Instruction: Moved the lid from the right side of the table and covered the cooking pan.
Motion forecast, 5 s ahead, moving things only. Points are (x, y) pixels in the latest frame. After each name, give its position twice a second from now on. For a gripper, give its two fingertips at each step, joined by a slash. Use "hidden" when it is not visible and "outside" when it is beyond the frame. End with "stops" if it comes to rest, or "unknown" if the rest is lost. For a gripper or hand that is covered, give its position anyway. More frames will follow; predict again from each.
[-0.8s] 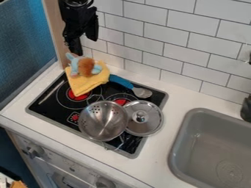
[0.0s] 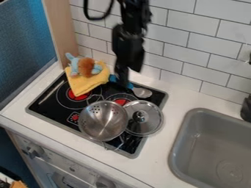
round silver lid: (143, 118) (143, 118) (143, 118) (143, 118) (142, 118) (143, 118) (156, 115) (145, 87) (118, 87) (101, 99) (99, 113)
black robot gripper: (120, 87)/(125, 85) (135, 113)/(142, 110) (138, 124)/(146, 117) (137, 122)/(144, 116) (137, 121)/(142, 116) (138, 121)/(142, 118) (152, 119)/(156, 115) (140, 91)/(145, 88) (113, 91)/(118, 88) (96, 102)/(101, 99) (95, 117)/(100, 113)

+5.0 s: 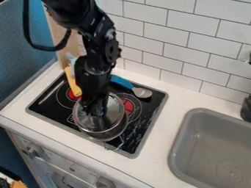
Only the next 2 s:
round silver lid: (99, 113) (101, 117) (104, 120) stops
black robot gripper: (95, 117)/(100, 113) (98, 121)/(103, 117) (100, 124)/(105, 120) (99, 124)/(107, 116) (98, 110)/(105, 106)

